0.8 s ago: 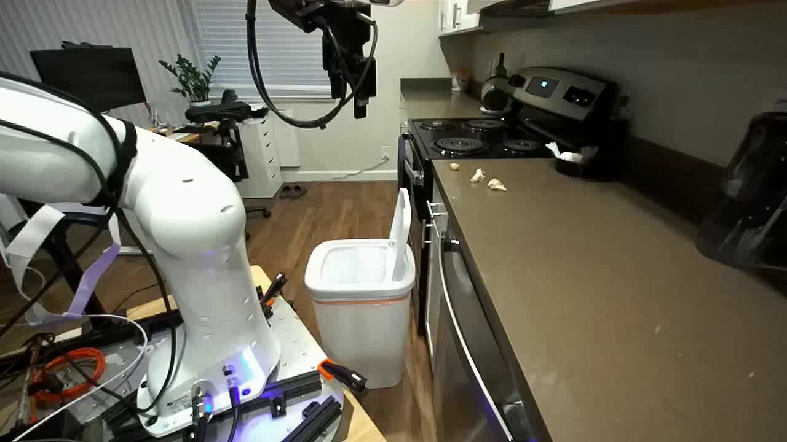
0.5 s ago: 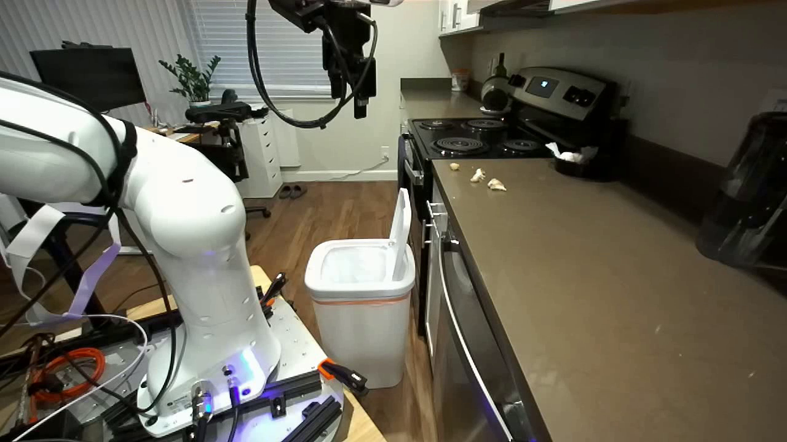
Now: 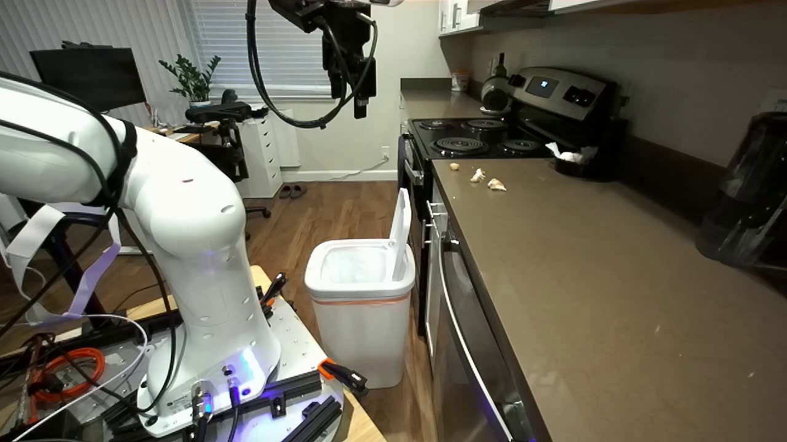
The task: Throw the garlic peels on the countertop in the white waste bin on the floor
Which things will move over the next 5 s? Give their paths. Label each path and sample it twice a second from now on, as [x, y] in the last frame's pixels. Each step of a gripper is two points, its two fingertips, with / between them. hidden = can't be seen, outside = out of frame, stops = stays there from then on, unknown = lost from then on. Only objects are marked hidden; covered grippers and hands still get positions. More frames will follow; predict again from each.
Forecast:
gripper: [360, 118]/[339, 100] [368, 119]/[347, 101] [406, 120]/[384, 106] [446, 121]/[421, 113] [454, 122]/[429, 114] [474, 141]/[449, 132] [494, 158]/[469, 149] [504, 167]/[480, 159] [508, 180]/[486, 172] [500, 189]/[489, 185] [488, 183]/[484, 181]

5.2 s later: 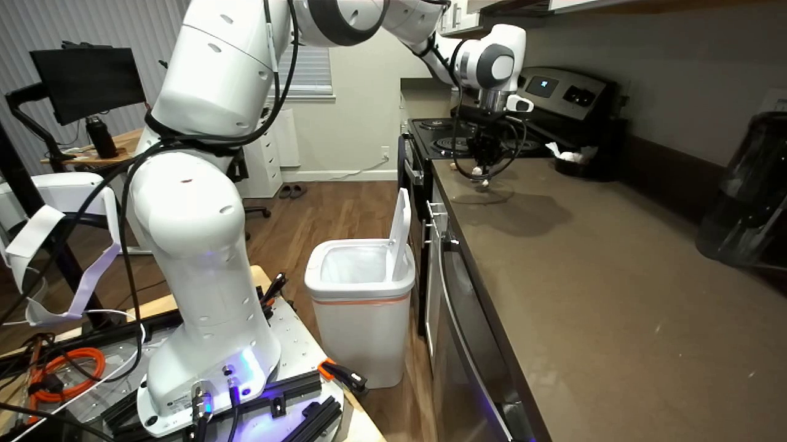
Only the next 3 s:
garlic peel: [483, 172] [462, 164] [441, 160] [419, 157] [400, 155] hidden hidden
gripper: [484, 178]/[480, 176] [464, 171]/[460, 169] [428, 167]/[424, 166] [410, 165]/[406, 163] [398, 163]/[393, 161] [401, 160]/[386, 156] [406, 158]/[382, 151]

